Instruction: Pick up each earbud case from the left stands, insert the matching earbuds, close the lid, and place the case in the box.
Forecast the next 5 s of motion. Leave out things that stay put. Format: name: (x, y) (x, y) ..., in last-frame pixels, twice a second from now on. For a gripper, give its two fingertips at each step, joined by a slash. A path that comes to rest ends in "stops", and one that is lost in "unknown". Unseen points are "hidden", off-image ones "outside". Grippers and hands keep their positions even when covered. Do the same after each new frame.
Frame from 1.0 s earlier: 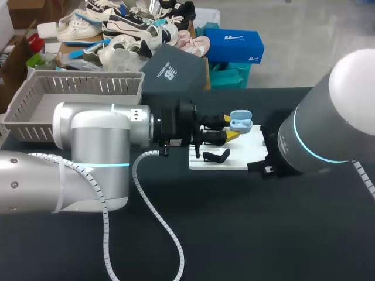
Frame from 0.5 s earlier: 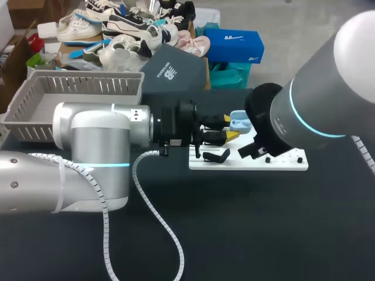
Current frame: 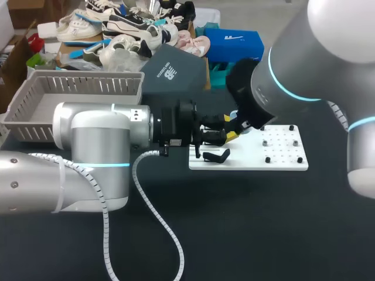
robot's right gripper: (239, 129)/(244, 126) (236, 124)/(241, 121) (240, 121)/(245, 118) (239, 120)/(244, 116) (238, 120)/(242, 117) (237, 122)/(242, 119) (236, 123)/(241, 119) (236, 123)/(241, 119) (234, 123)/(241, 118) (233, 121)/(241, 115) (243, 103)/(251, 98)

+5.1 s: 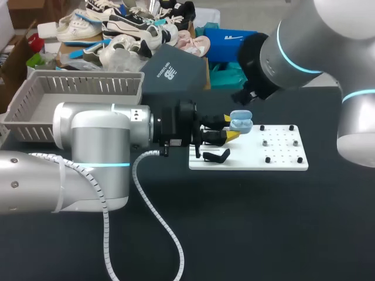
light blue earbud case: (241, 122) (241, 122) (241, 124) (219, 117) (181, 103) (144, 90) (125, 86) (117, 90) (122, 113) stops
robot's left gripper: (237, 124)/(239, 133) (237, 124)/(239, 133) (237, 124)/(239, 133) (237, 124)/(239, 133) (198, 99)/(200, 108) (145, 83)/(149, 92) (113, 88)/(117, 96) (113, 92)/(117, 98) (111, 94)/(119, 105) (115, 80)/(130, 103) (128, 91)/(141, 116)
robot's right gripper: (244, 101)/(252, 97) (241, 105)/(248, 101) (243, 108)/(250, 105) (251, 111)/(259, 108) (274, 125)/(282, 123) (281, 135)/(288, 134) (286, 134)/(293, 133) (288, 133)/(294, 132) (285, 131)/(292, 130) (284, 130)/(291, 130) (290, 126)/(297, 125)

